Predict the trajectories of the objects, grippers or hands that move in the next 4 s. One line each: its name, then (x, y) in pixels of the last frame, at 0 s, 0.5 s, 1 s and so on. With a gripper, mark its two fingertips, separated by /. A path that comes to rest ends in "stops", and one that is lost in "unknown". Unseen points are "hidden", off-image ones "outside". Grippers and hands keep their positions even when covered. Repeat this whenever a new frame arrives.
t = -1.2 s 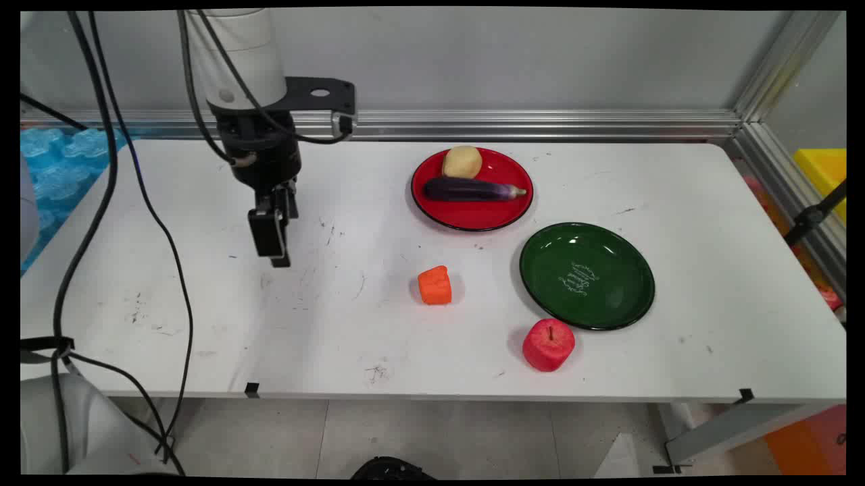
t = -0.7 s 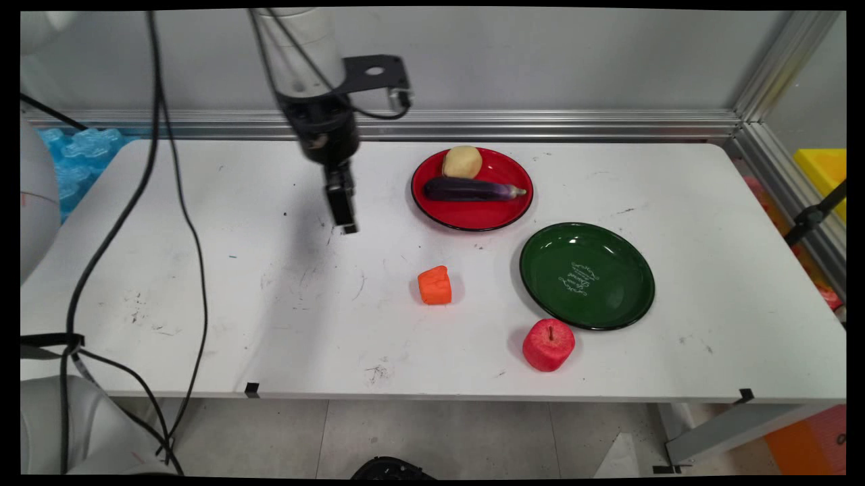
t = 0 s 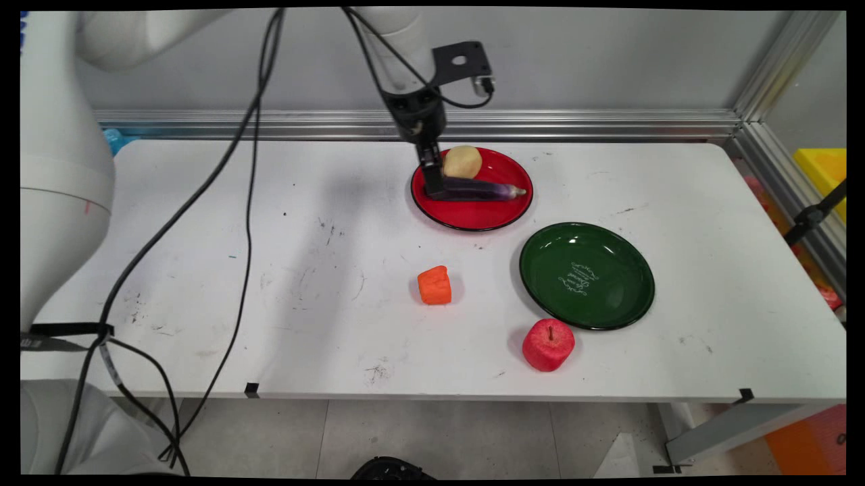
purple eggplant: (472, 190) (472, 190) (472, 190) (472, 190) (472, 191) (478, 186) (467, 200) (450, 218) (433, 237)
robot gripper: (437, 197)/(434, 161) (464, 188)/(460, 154) (473, 193)/(470, 161) (481, 202)/(478, 170) (484, 203)/(482, 185) (492, 197)/(490, 182) (476, 209)/(475, 194) (454, 226)/(455, 210) (431, 243)/(434, 226)

